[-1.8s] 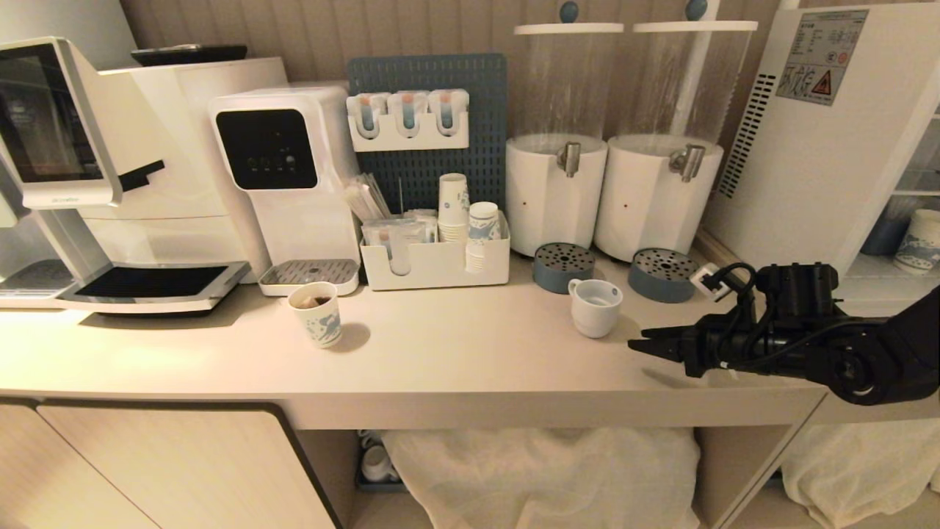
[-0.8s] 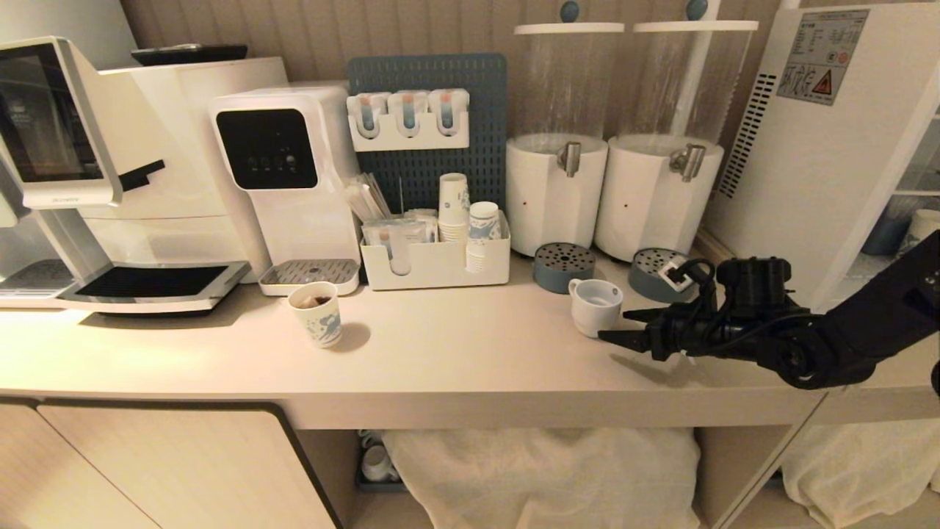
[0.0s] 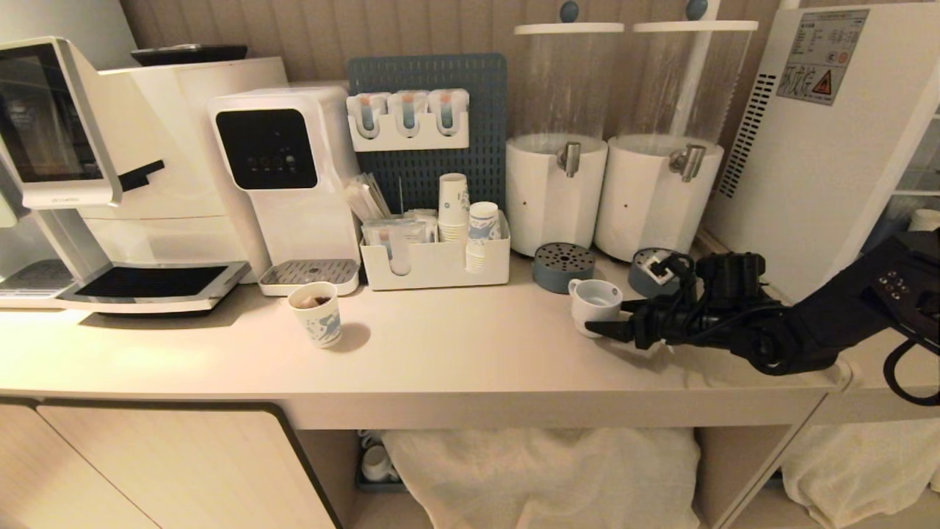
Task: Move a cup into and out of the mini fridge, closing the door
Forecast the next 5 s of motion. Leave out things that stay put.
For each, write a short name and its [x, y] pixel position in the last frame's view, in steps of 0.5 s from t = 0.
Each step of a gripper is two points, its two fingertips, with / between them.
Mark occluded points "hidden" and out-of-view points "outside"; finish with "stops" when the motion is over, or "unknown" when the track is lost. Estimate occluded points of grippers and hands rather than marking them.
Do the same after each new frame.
white ceramic mug: [595, 309] [595, 309] [597, 308] [656, 313] [753, 322] [850, 331] [923, 445] hidden hidden hidden hidden
robot's right gripper: [587, 335]/[616, 315] [581, 335]/[610, 315] [584, 333]/[604, 319] [592, 333]/[612, 319] [643, 320]/[664, 305] [770, 340]/[786, 312] outside/[924, 452] outside outside outside outside

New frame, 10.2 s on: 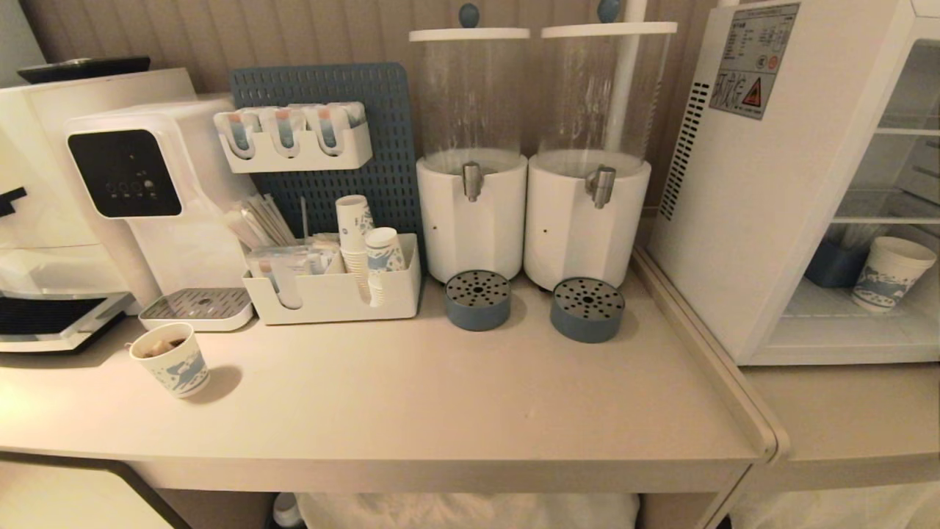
white ceramic mug: hidden hidden hidden hidden [902, 310] [884, 304] [863, 297] [841, 290] [829, 289] stops
robot's right gripper: outside outside [895, 349]/outside [874, 346]/[931, 355] [858, 337]/[907, 340] [841, 334]/[884, 336] [821, 321]/[861, 324] [796, 313]/[834, 315] [785, 312]/[822, 315] stops

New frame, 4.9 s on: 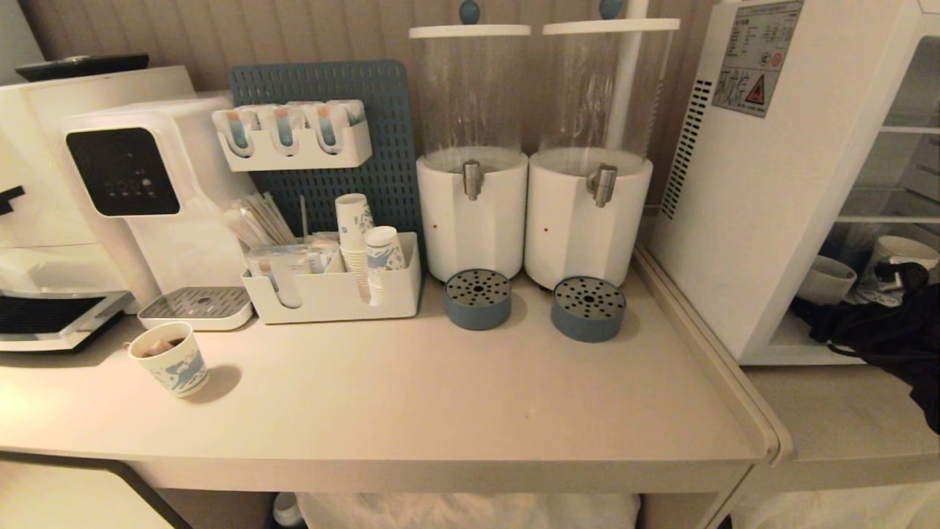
robot's right gripper: [780, 309]/[816, 312] [783, 312]/[819, 315] [783, 315]/[819, 318] [781, 319]/[817, 322] [781, 320]/[817, 323] [781, 321]/[818, 324] [777, 322]/[823, 325] [772, 323]/[824, 327] [771, 327]/[825, 330] [783, 333]/[839, 337] [802, 339]/[860, 344]

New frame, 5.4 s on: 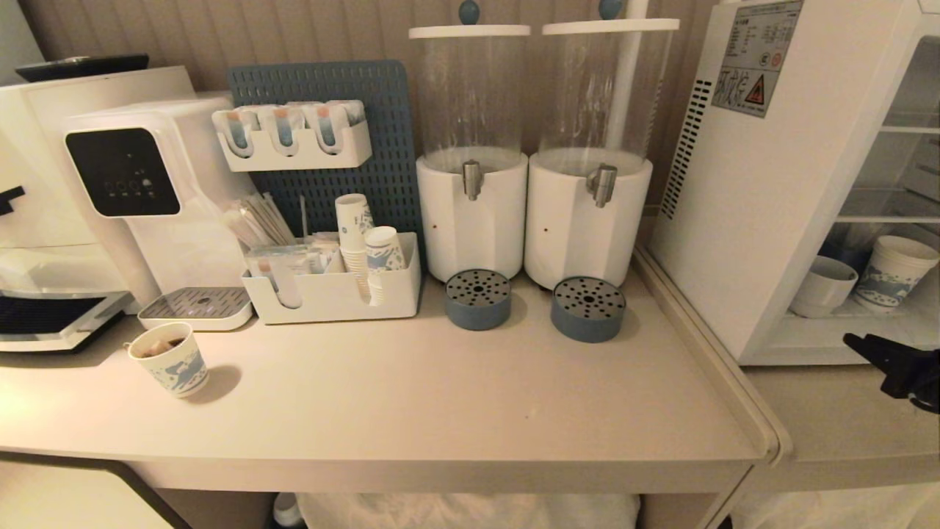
robot's right gripper: [842, 349]/[862, 351] [880, 368]/[882, 368] [912, 370]/[913, 370] outside outside outside outside outside outside outside outside

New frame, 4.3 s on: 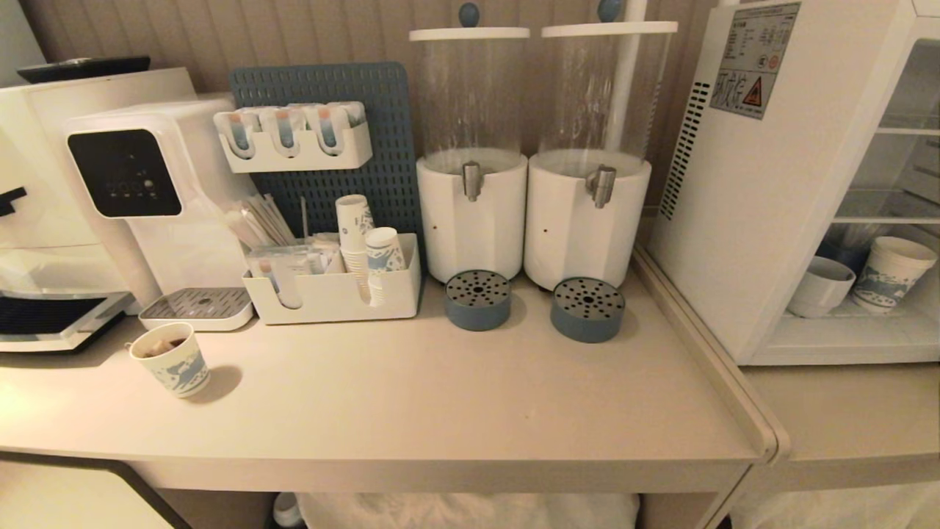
white ceramic mug: [822, 287] [822, 287] [822, 287] [792, 267] [761, 248] [727, 232] [680, 234] [630, 234] [580, 236] [540, 237] [526, 238]

